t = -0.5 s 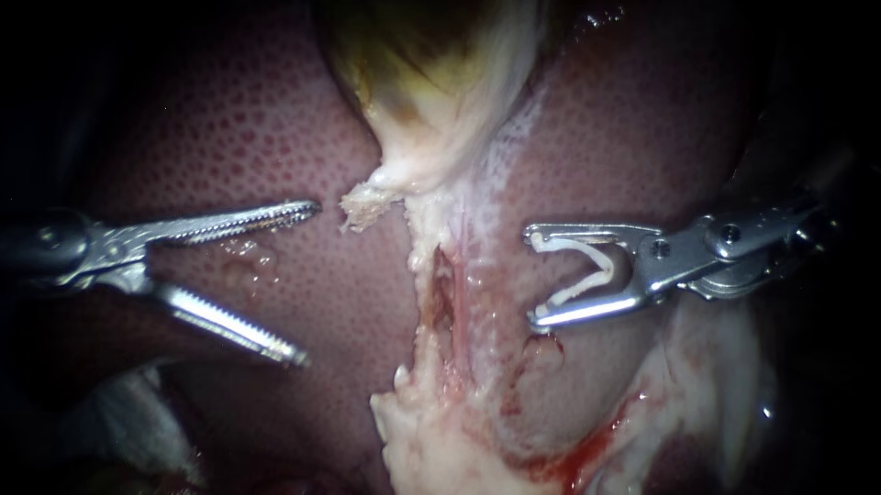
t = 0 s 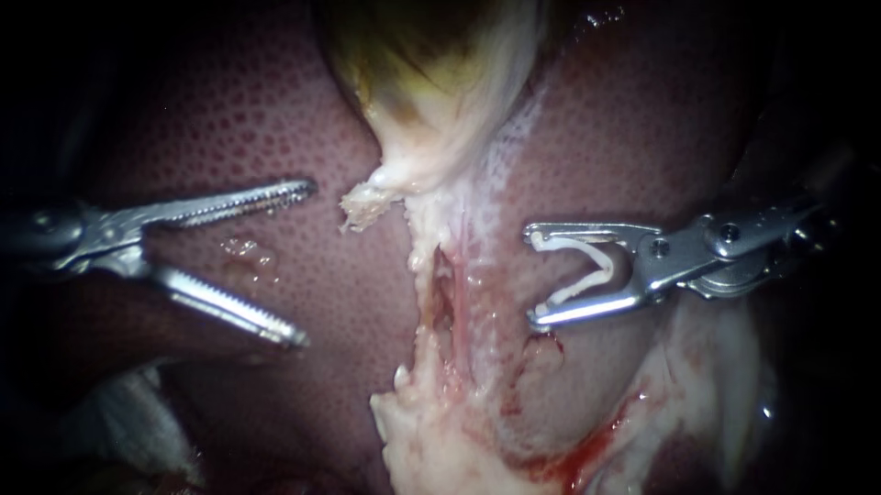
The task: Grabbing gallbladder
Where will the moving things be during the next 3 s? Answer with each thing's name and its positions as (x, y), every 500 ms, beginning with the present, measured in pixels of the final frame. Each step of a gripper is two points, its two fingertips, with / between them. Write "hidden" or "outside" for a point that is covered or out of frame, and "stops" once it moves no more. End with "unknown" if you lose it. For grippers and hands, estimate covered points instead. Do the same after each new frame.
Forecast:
yellow-green gallbladder: (431, 83) (431, 83) (430, 82) (428, 81) (422, 78) (404, 72) (403, 70)
left gripper: (312, 187)/(306, 341) (346, 158)/(343, 289) (367, 147)/(365, 247) (370, 165)/(367, 218) (359, 168)/(355, 185) (306, 125)/(300, 143) (295, 118)/(289, 136)

